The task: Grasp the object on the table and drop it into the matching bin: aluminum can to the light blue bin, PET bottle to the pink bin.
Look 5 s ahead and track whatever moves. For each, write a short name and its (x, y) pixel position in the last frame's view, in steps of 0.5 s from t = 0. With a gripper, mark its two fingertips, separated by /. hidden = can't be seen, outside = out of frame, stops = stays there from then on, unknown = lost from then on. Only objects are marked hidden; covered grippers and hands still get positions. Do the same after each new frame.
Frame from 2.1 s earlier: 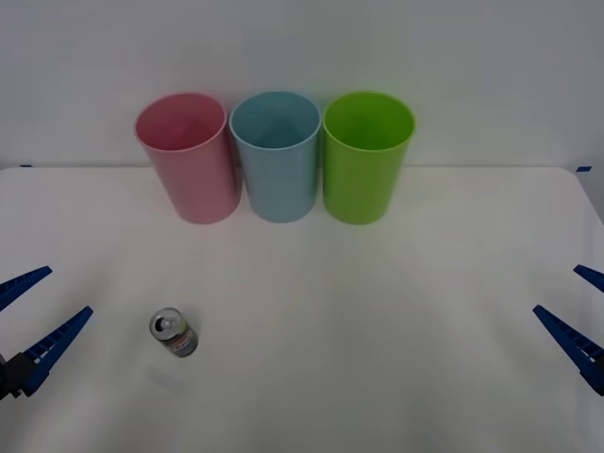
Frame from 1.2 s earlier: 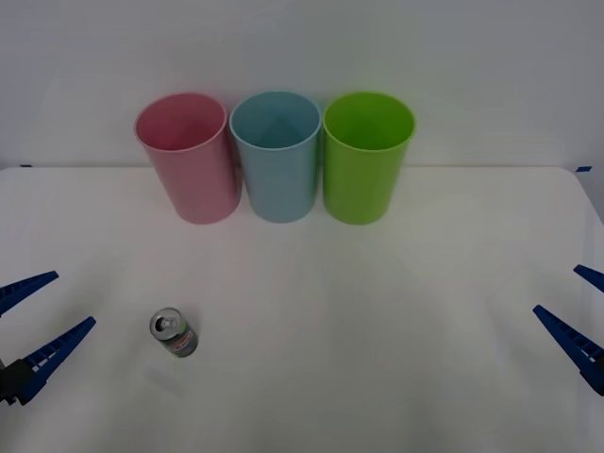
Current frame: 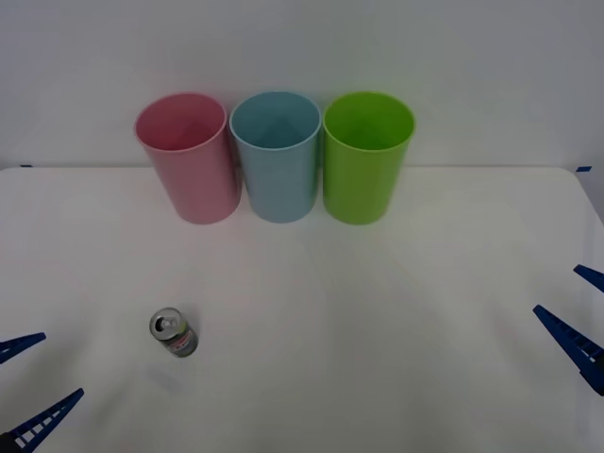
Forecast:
aluminum soda can: (174, 332) (174, 332) (174, 332) (174, 332) (174, 332) (174, 332) (174, 332) (173, 332) (167, 331) (153, 331) (130, 311)
robot's left gripper: (79, 391)/(43, 339) (105, 391)/(67, 345) (138, 381)/(101, 339) (164, 370)/(128, 329) (184, 359)/(146, 319) (196, 348)/(159, 310) (209, 343)/(172, 304) (206, 339)/(176, 306) (191, 323)/(188, 319) (175, 323)/(173, 320) (134, 316)/(131, 313)

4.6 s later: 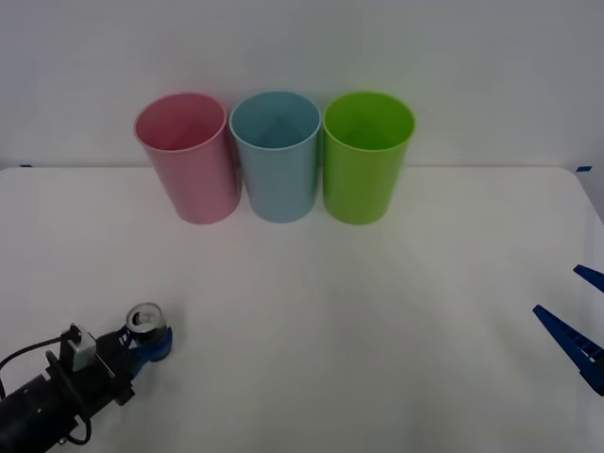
aluminum soda can: (150, 331) (125, 306) (100, 281) (101, 241) (120, 190) (139, 140) (176, 99) (220, 66) (247, 52) (259, 45) (267, 79)
robot's left gripper: (169, 323)/(166, 320) (121, 312)/(118, 310) (105, 277)/(102, 275) (118, 230)/(115, 228) (135, 180)/(132, 179) (152, 122)/(148, 121) (194, 85)/(191, 84) (237, 56)/(233, 55) (265, 41)/(261, 40) (274, 36)/(270, 35) (281, 38)/(264, 33)

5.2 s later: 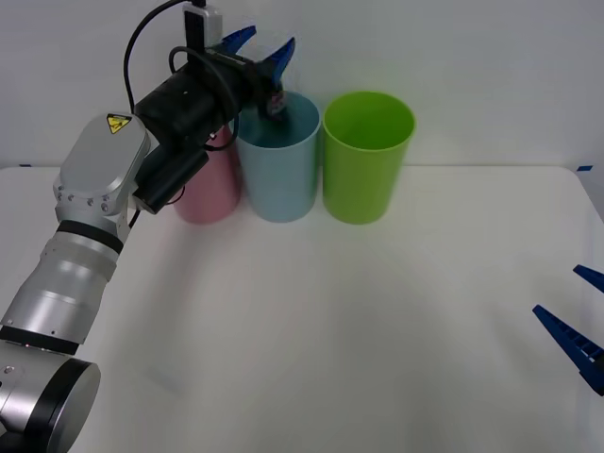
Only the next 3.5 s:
robot's left gripper: (290, 41)/(256, 30) (300, 49)/(248, 34) (280, 61)/(228, 48) (233, 83)/(184, 71) (182, 118)/(135, 102) (136, 172)/(92, 147) (90, 232)/(45, 195) (49, 280)/(1, 233)

